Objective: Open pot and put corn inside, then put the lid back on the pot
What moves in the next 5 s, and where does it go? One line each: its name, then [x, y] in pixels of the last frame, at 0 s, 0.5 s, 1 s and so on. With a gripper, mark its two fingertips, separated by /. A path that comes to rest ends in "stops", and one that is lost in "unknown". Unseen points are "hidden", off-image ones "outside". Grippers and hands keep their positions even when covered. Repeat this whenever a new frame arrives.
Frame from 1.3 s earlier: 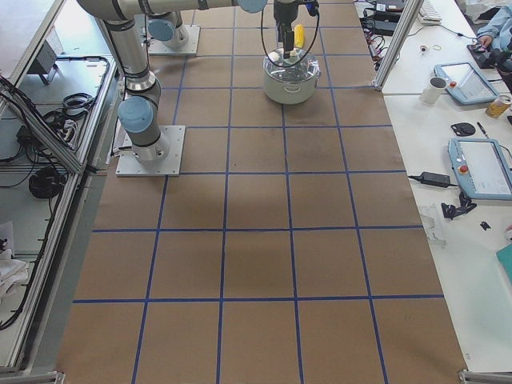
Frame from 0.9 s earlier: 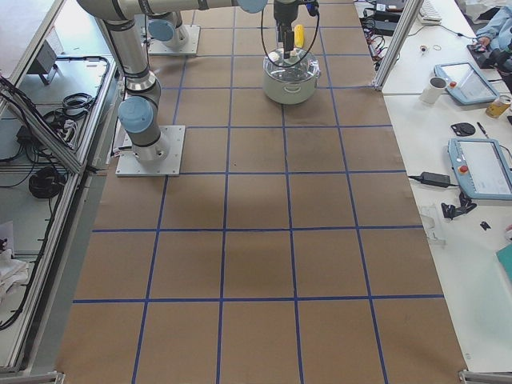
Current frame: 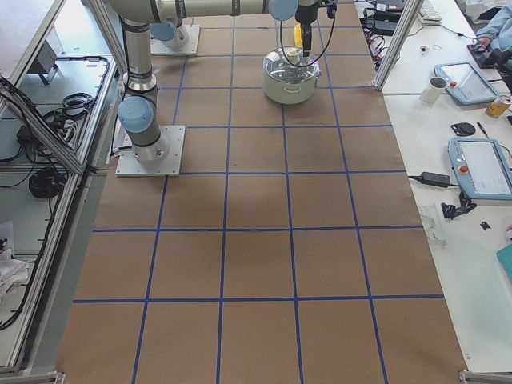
glass pot lid: [291, 64] [291, 64] [291, 64] [291, 64] [292, 63] [292, 62] [293, 62] [296, 63] [296, 78] [295, 83] [295, 85]
robot's left gripper: outside/[291, 5] [284, 1]/[301, 3] [287, 17]/[304, 19] [293, 30]/[309, 31] [293, 32]/[309, 33] [292, 35]/[308, 36] [291, 36]/[305, 38] [295, 36]/[303, 36] [300, 17]/[308, 16] [302, 20]/[308, 19] [294, 37]/[301, 37]
robot's right gripper: [306, 41]/[307, 56] [303, 41]/[301, 55] [297, 46]/[295, 60] [294, 51]/[291, 64] [293, 53]/[291, 64] [292, 55]/[291, 62] [293, 48]/[293, 56] [297, 52]/[298, 60] [297, 66]/[299, 74] [296, 71]/[298, 79] [295, 73]/[298, 81]

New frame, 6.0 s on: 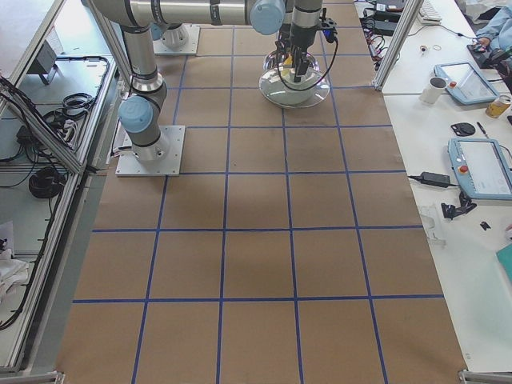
glass pot lid: [294, 86] [294, 86] [294, 86] [297, 77] [299, 65] [301, 55] [297, 54] [294, 58] [292, 63] stops
yellow corn cob: [289, 61] [289, 65] [289, 70] stops
robot's left gripper: [287, 64]/[293, 64] [284, 61]/[297, 62] [283, 56]/[301, 58] [292, 35]/[306, 38] [293, 9]/[304, 15] outside outside outside outside/[282, 2] outside/[275, 2] outside
robot's right gripper: [295, 73]/[298, 82] [295, 73]/[298, 82] [295, 73]/[298, 81] [299, 69]/[301, 78] [303, 56]/[303, 65] [302, 44]/[302, 52] [299, 44]/[297, 52] [297, 49]/[296, 57] [293, 54]/[292, 61] stops

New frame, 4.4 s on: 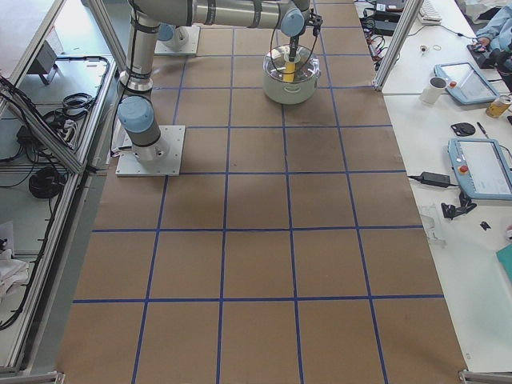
robot's right gripper: [293, 54]/[292, 62] [293, 54]/[291, 62] [292, 52]/[291, 62] [294, 44]/[294, 58] [288, 39]/[292, 54] [281, 40]/[285, 55] stops

